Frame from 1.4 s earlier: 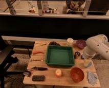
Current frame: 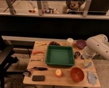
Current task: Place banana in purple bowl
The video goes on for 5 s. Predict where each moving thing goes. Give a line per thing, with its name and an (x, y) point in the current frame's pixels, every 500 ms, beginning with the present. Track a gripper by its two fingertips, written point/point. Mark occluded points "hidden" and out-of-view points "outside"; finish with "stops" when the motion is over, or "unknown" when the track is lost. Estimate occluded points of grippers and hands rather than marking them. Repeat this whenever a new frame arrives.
robot's right gripper: (85, 64)/(82, 52) (85, 64)/(82, 52) (85, 64)/(82, 52) (81, 64)/(77, 51) (79, 63)/(75, 51) (76, 62)/(71, 50) (70, 62)/(66, 49) (66, 61)/(62, 49) (63, 59)/(59, 47) (61, 57)/(56, 45) (59, 55)/(54, 44)

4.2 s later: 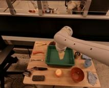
robot's right gripper: (62, 58)/(57, 46) (60, 56)/(55, 45) (57, 54)/(53, 43) (55, 53)/(51, 42) (54, 52)/(50, 41) (52, 50)/(49, 40) (50, 50)/(46, 40) (48, 49)/(44, 39) (47, 48)/(43, 38) (47, 47)/(44, 37) (47, 46)/(45, 37)

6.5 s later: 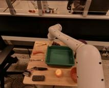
robot's right gripper: (50, 45)/(48, 36) (48, 45)/(46, 35) (45, 44)/(42, 34) (42, 45)/(38, 36) (41, 45)/(37, 37) (41, 46)/(38, 38) (42, 46)/(38, 38) (41, 46)/(38, 38) (41, 45)/(38, 37) (41, 46)/(38, 38) (41, 46)/(38, 38)

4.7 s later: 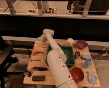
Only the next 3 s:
robot's right gripper: (41, 46)/(38, 38) (41, 46)/(39, 39) (41, 46)/(39, 39) (41, 45)/(39, 40) (40, 44)/(39, 41) (40, 43)/(40, 42) (40, 43)/(40, 42)

